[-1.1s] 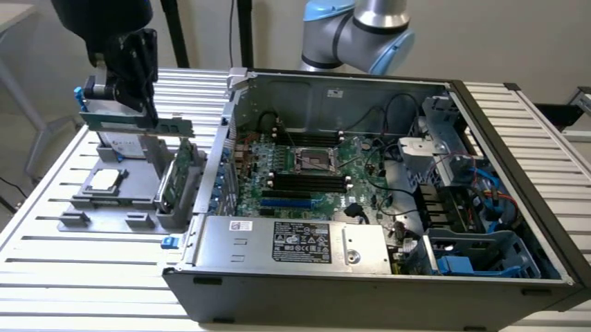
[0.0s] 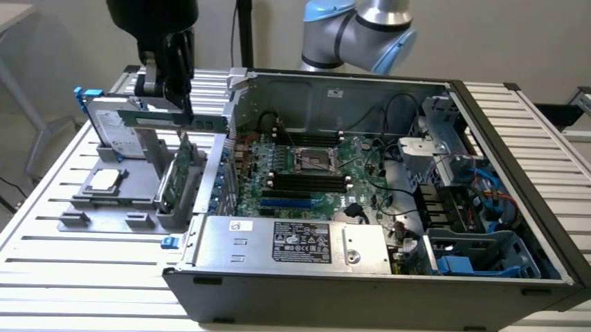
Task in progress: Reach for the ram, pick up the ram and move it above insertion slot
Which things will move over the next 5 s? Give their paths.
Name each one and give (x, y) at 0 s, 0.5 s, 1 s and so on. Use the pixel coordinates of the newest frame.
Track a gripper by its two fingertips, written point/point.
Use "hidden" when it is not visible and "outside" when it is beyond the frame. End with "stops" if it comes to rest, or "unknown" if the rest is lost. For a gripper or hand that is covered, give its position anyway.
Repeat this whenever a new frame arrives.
green RAM stick: (173, 122) (192, 121) (211, 120) (230, 119) (248, 118) (259, 115) (270, 112) (278, 109) (287, 106) (295, 104) (302, 102)
gripper: (190, 121)/(189, 123) (209, 121)/(208, 122) (227, 120)/(227, 122) (245, 119)/(245, 121) (263, 119)/(263, 120) (278, 117)/(278, 118) (284, 112)/(285, 114) (292, 108)/(292, 110) (300, 107)/(300, 108) (308, 106)/(308, 107) (315, 103)/(315, 104)

